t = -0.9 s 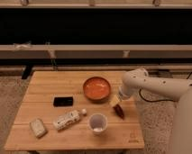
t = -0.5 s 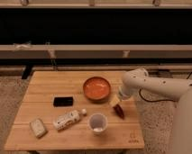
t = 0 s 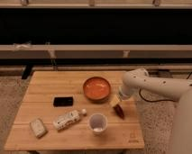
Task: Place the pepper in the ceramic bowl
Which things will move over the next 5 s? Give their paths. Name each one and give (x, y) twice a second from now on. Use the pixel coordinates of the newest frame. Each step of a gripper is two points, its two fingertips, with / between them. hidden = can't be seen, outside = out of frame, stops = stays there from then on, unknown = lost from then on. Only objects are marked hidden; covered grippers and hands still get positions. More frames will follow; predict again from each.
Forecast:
dark red pepper: (118, 110) (118, 110) (118, 110) (118, 110) (118, 110) (118, 109) (120, 108) (120, 106) (116, 97) (109, 90) (103, 88)
robot's right gripper: (111, 105)/(125, 97) (111, 105)/(125, 97) (111, 105)/(125, 97) (111, 106)/(125, 97) (111, 110)/(125, 100) (114, 111)/(127, 102) (118, 110)/(123, 106) (121, 106)/(122, 106) (118, 97)/(119, 96) (109, 91)/(110, 90) (98, 92)/(105, 85)

